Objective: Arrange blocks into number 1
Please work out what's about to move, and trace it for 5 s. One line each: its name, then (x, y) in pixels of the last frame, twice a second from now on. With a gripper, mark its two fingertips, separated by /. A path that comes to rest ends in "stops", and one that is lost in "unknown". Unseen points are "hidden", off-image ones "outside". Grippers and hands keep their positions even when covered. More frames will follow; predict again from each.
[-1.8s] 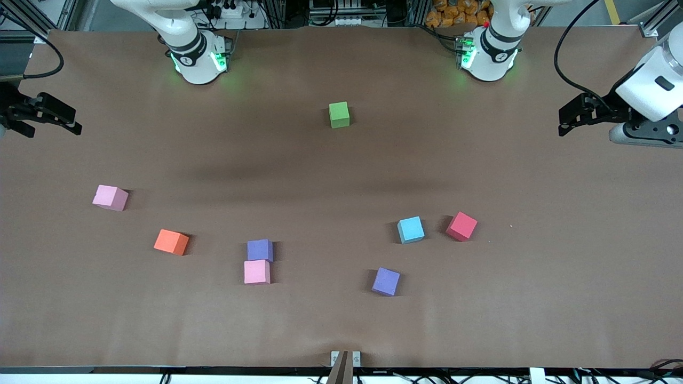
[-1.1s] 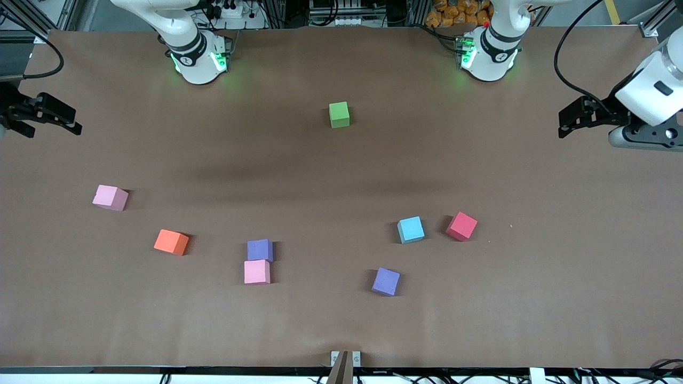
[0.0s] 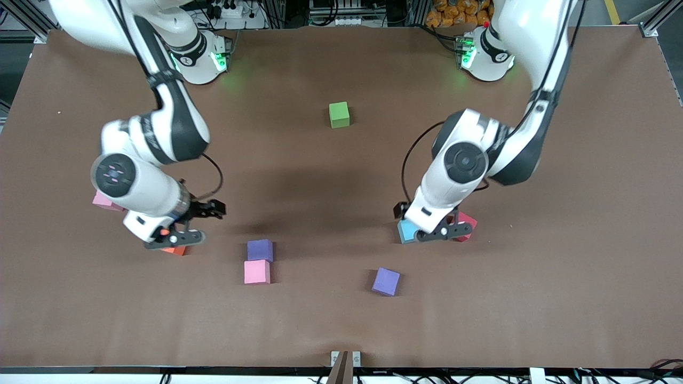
green block: (339, 114) (339, 114) (339, 114) hidden hidden (339, 114) (339, 114) (339, 114) (329, 124) (318, 136) (307, 146)
purple block: (259, 252) (259, 252) (259, 252) (259, 252) (249, 249) (239, 247) (219, 237) (200, 227) (192, 226) (187, 225) (181, 225)
robot's left gripper: (404, 218)/(436, 212) (409, 239)/(438, 232) (384, 227)/(414, 221) (338, 165)/(365, 158) (321, 130)/(347, 123) (329, 112)/(355, 107) (327, 116)/(352, 110) (328, 118)/(349, 112) (323, 123)/(338, 120) (306, 138)/(322, 139) (298, 146)/(313, 146)
robot's right gripper: (186, 221)/(219, 216) (219, 233)/(250, 231) (233, 247)/(262, 248) (242, 249)/(271, 250) (248, 253)/(266, 253) (229, 247)/(248, 247) (197, 229)/(218, 229) (188, 226)/(209, 227) (172, 222)/(194, 223) stops

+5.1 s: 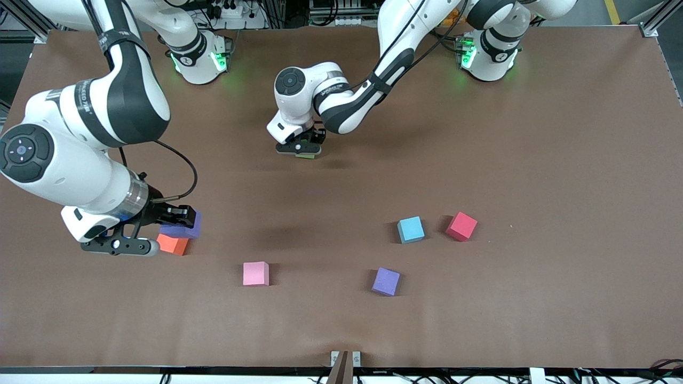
purple block: (181, 225) (190, 222) (208, 217) (212, 213) (242, 205) (272, 198) (291, 189) (301, 180) (302, 176) hidden hidden
robot's left gripper: (297, 146)/(312, 146) (290, 143)/(315, 143) (286, 145)/(313, 146) (318, 180)/(347, 173) (382, 225)/(410, 212) (408, 246)/(435, 234) (398, 244)/(425, 233) (398, 240)/(418, 232) stops
robot's right gripper: (169, 222)/(191, 224) (178, 220)/(200, 221) (196, 215)/(218, 215) (201, 213)/(222, 212) (228, 212)/(247, 210) (265, 198)/(283, 195) (282, 190)/(299, 187) (293, 183)/(309, 181) (294, 178)/(310, 177) (292, 168)/(308, 167) (295, 166)/(311, 165)

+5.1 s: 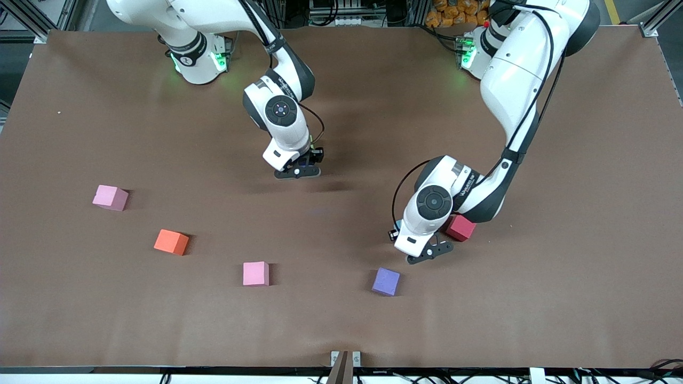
light blue block: (409, 230) hidden hidden hidden hidden hidden (305, 108) (306, 119) (306, 127) (305, 130) (306, 136)
pink block: (256, 273) (256, 273) (256, 273) (256, 273) (256, 273) (256, 273) (256, 273) (255, 274) (252, 274) (243, 274) (235, 265)
robot's left gripper: (400, 239)/(416, 233) (398, 234)/(414, 229) (393, 230)/(409, 225) (377, 216)/(393, 212) (334, 172)/(350, 169) (296, 110)/(312, 107) (294, 105)/(309, 103) (299, 128)/(314, 126) (297, 131)/(313, 129) (296, 134)/(312, 133) (297, 141)/(314, 140)
robot's right gripper: (295, 166)/(311, 165) (295, 166)/(310, 165) (292, 168)/(314, 166) (262, 184)/(292, 184) (210, 231)/(242, 230) (215, 261)/(247, 261) (226, 278)/(257, 277) (231, 279)/(262, 279) (240, 279)/(259, 279) (231, 277)/(250, 277) (221, 268)/(239, 268)

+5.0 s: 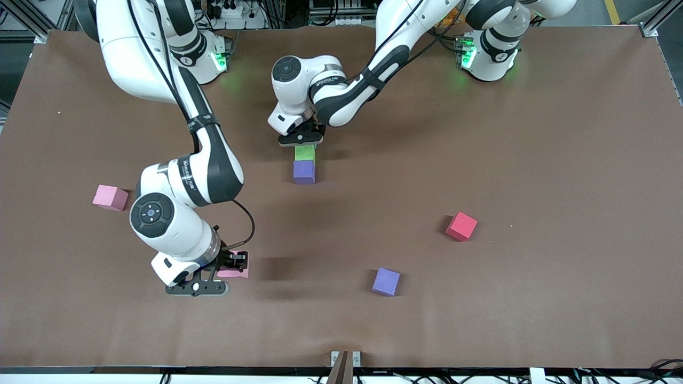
pink block: (234, 266) (250, 253) (266, 241) (282, 228) (302, 208) (301, 200) (304, 194) stops
robot's left gripper: (297, 141)/(314, 140) (289, 142)/(316, 140) (313, 173)/(342, 169) (392, 231)/(423, 231) (443, 245)/(474, 255) (446, 236)/(474, 250) (447, 224)/(475, 239) (449, 221)/(475, 234) (451, 225)/(468, 234) (451, 227)/(469, 234) (429, 218)/(448, 222)
robot's right gripper: (221, 269)/(240, 269) (232, 261)/(250, 260) (243, 244)/(261, 243) (271, 231)/(288, 230) (293, 213)/(309, 212) (289, 202)/(305, 201) (295, 196)/(310, 196) stops

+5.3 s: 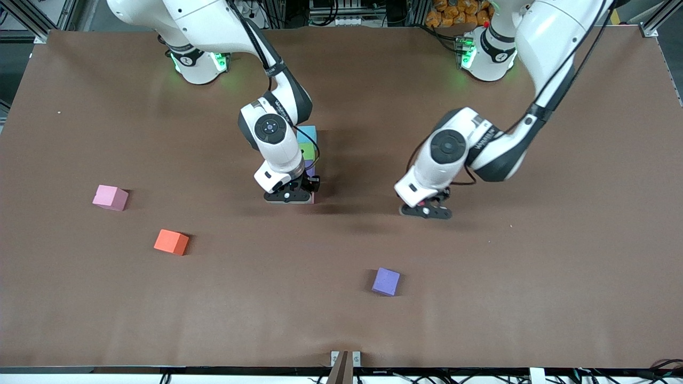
red block: hidden (399, 175) hidden hidden hidden (341, 92) (323, 99) (315, 107) (310, 114) hidden hidden
robot's left gripper: (408, 200)/(427, 203) (381, 176)/(399, 177) (355, 139)/(374, 138) (339, 114)/(357, 113) (345, 111)/(362, 110) (336, 97)/(354, 95) (312, 95)/(329, 94) (303, 112)/(319, 111) (300, 117)/(316, 116) (300, 123)/(316, 123) (300, 127)/(316, 127)
robot's right gripper: (293, 194)/(308, 194) (294, 194)/(309, 194) (294, 194)/(309, 194) (287, 192)/(314, 192) (277, 197)/(307, 197) (234, 200)/(267, 199) (159, 193)/(196, 193) (88, 179)/(128, 179) (21, 157)/(63, 156) (3, 140)/(46, 142) (8, 135)/(50, 136)

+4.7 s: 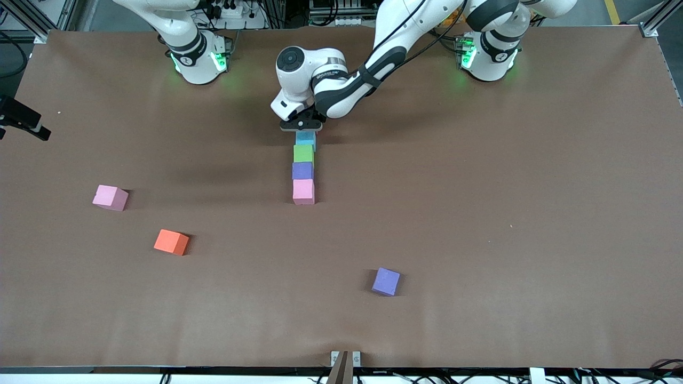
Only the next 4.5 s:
robot's left gripper: (299, 125)/(316, 125) (300, 127)/(316, 127) (293, 126)/(318, 126) (301, 142)/(330, 137) (368, 196)/(398, 183) (442, 229)/(475, 216) (489, 204)/(527, 197) (558, 167)/(602, 162) (577, 141)/(626, 140) (578, 133)/(627, 133)
robot's right gripper: (6, 136)/(48, 137) (9, 134)/(51, 135) (10, 134)/(52, 136) (10, 135)/(52, 136) (12, 136)/(54, 137) (13, 136)/(55, 136) (11, 135)/(54, 136) (15, 137)/(60, 136) (14, 139)/(59, 139) (18, 143)/(62, 142)

